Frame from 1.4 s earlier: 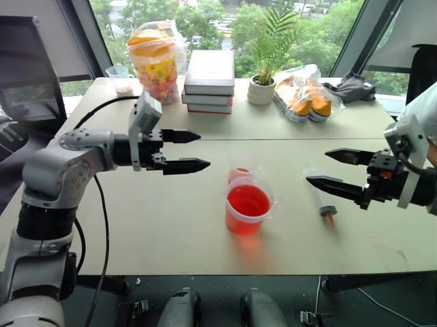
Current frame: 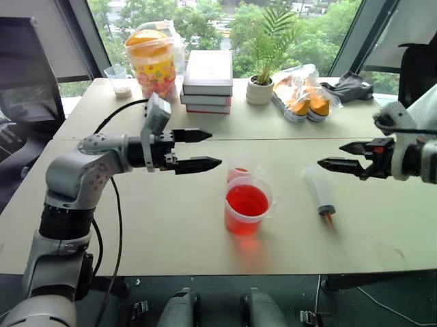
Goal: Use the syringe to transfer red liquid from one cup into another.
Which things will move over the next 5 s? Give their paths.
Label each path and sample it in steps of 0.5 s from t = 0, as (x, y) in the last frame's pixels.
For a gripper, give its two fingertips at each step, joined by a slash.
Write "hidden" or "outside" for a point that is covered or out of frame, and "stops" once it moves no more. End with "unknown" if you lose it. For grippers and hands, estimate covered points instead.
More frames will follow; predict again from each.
large clear plastic syringe: (320, 191) (320, 191) (328, 188) (306, 106) (257, 146) (253, 166) (250, 169) (252, 166) (253, 162) (253, 157) (254, 138)
left gripper: (212, 135)/(222, 161) (216, 137)/(226, 164) (215, 138)/(227, 165) (213, 128)/(223, 153) (222, 121)/(228, 147) (253, 124)/(257, 155) (261, 131)/(262, 140) (265, 127)/(265, 132) (267, 118)/(267, 123) (257, 111)/(259, 120) (228, 94)/(234, 116)
right gripper: (317, 162)/(338, 148) (308, 179)/(324, 172) (309, 181)/(322, 172) (290, 93)/(317, 88) (242, 142)/(268, 130) (238, 161)/(258, 150) (234, 164)/(256, 152) (236, 162)/(258, 150) (239, 161)/(259, 149) (237, 159)/(259, 147) (238, 140)/(261, 129)

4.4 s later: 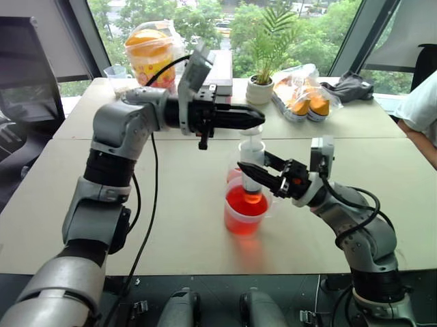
large clear plastic syringe: (252, 160) (255, 143) (253, 118) (251, 117) (250, 122) (249, 126) (245, 132) (249, 127) (253, 120) (291, 117) (318, 157)
left gripper: (264, 115)/(265, 121) (229, 95)/(234, 117) (223, 91)/(231, 113) (235, 74)/(248, 94) (253, 75)/(260, 84) (255, 88)/(257, 92) (250, 99)/(252, 103) (238, 106)/(242, 119) (223, 112)/(229, 139) (216, 136)/(222, 164) (219, 138)/(226, 166)
right gripper: (237, 162)/(258, 150) (238, 146)/(262, 134) (239, 118)/(260, 109) (237, 116)/(256, 108) (236, 123)/(255, 114) (235, 125)/(254, 116) (232, 128)/(251, 119) (235, 122)/(256, 113) (238, 115)/(261, 107) (277, 108)/(298, 103) (303, 145)/(321, 138)

